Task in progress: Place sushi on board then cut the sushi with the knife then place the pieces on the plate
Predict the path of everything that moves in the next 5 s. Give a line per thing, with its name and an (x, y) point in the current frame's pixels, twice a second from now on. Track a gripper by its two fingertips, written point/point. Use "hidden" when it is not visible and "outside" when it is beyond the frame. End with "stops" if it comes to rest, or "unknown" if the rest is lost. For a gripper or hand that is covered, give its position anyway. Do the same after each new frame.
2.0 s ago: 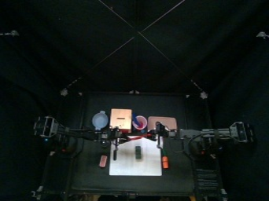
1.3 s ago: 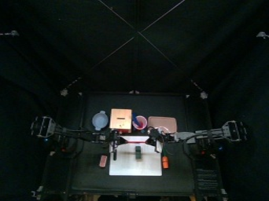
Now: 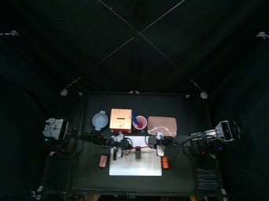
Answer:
red knife: (140, 147) (140, 148) (140, 148) (140, 149) (140, 149) (138, 148) (138, 150) (138, 152) stops
right gripper: (148, 148)/(148, 146) (148, 148)/(148, 147) (148, 149)/(148, 147) (147, 149)/(147, 148) (147, 150)/(147, 149) (145, 148)/(145, 147) (145, 151)/(145, 150) (145, 153)/(145, 152) stops

